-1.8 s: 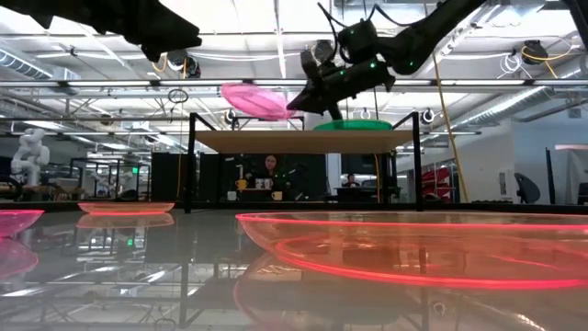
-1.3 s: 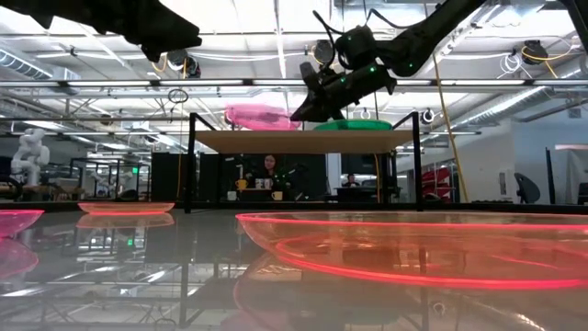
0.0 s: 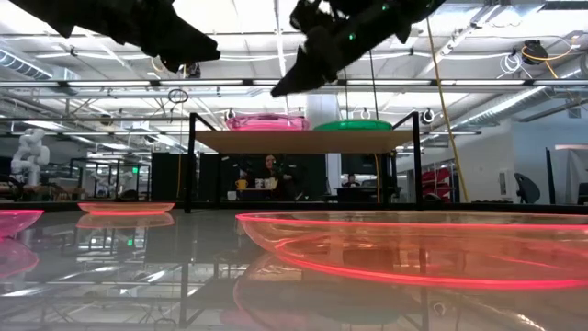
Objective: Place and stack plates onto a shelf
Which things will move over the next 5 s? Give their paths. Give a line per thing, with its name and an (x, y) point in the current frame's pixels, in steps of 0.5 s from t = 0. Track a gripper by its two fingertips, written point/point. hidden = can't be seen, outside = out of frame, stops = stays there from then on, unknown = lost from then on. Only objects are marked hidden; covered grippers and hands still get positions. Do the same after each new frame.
pink translucent plate: (11, 222) (11, 222) (11, 222) (11, 222) (11, 222) (11, 222) (10, 222) (9, 222) (107, 163) (246, 81) (278, 68)
robot's left gripper: (220, 55)/(217, 47) (220, 55)/(217, 47) (220, 56)/(216, 47) (200, 98)/(194, 88) (166, 128)/(149, 118) (47, 196)/(12, 188) (21, 215)/outside (5, 236)/outside (90, 165)/(90, 165) (251, 61)/(251, 61) (256, 73)/(256, 73)
robot's right gripper: (275, 93)/(276, 94) (282, 130)/(283, 130) (278, 119)/(280, 120) (291, 102)/(291, 103) (306, 64)/(305, 65) (345, 75)/(344, 77) (360, 52)/(358, 55) stops

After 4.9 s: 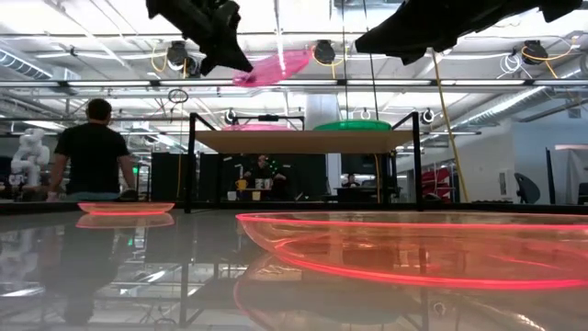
pink translucent plate: (273, 69) (285, 83) (274, 106) (263, 123) (261, 128) stops
orange translucent plate: (434, 246) (434, 246) (434, 246) (434, 246) (434, 246) (434, 246) (434, 246) (434, 248) (437, 254) (439, 261) (432, 230)
robot's left gripper: (251, 71)/(251, 71) (265, 89)/(265, 89) (250, 105)/(250, 105) (239, 115)/(242, 113) (237, 77)/(240, 74) (226, 45)/(227, 39) (215, 43)/(214, 35) (216, 48)/(215, 41) stops
robot's right gripper: (358, 48)/(357, 51) (364, 63)/(362, 65) (362, 58)/(361, 60) (362, 57)/(361, 60) (361, 39)/(359, 42) (358, 35)/(356, 39) (347, 112)/(345, 117) (350, 192)/(346, 197) (372, 209)/(363, 218) (382, 188)/(367, 205) (400, 217)/(389, 228)

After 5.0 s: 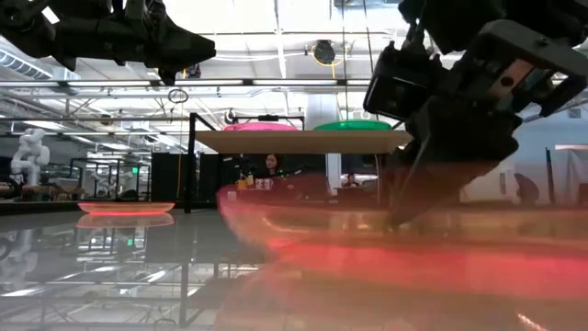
orange translucent plate: (432, 230) (459, 241) (447, 231) (376, 187) (304, 144) (261, 121) (260, 127) stops
orange translucent plate: (126, 208) (126, 208) (126, 208) (126, 208) (126, 208) (126, 208) (126, 208) (126, 208) (124, 208) (123, 194) (155, 128)
robot's left gripper: (216, 52)/(215, 45) (216, 52)/(215, 45) (216, 51)/(215, 44) (216, 44)/(215, 37) (216, 43)/(215, 36) (216, 44)/(215, 37) (188, 128)/(190, 127) (153, 191)/(154, 195) (140, 209)/(142, 214) (128, 206)/(128, 206) (155, 113)/(155, 113)
robot's right gripper: (400, 217)/(389, 228) (408, 227)/(404, 230) (349, 156)/(349, 156) (317, 61)/(317, 61) (282, 102)/(283, 102) (282, 104)/(287, 108) (290, 15)/(295, 29) outside outside/(361, 1) stops

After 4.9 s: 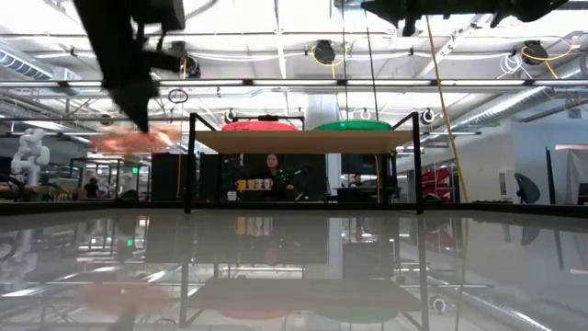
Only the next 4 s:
orange translucent plate: (135, 141) (234, 79) (250, 122) (260, 125) stops
robot's left gripper: (147, 137)/(147, 137) (227, 74)/(226, 74) (243, 114)/(241, 118) (266, 81)/(263, 91) (208, 11)/(208, 10) (145, 13)/(145, 12) (144, 61)/(144, 61) (136, 55)/(135, 54) (140, 79)/(140, 79)
robot's right gripper: outside/(360, 2) outside/(359, 5) outside/(359, 6) outside/(359, 10) (378, 16)/(377, 28) (426, 46)/(426, 47) (436, 62)/(436, 62) (447, 80)/(447, 80) (446, 94)/(446, 94)

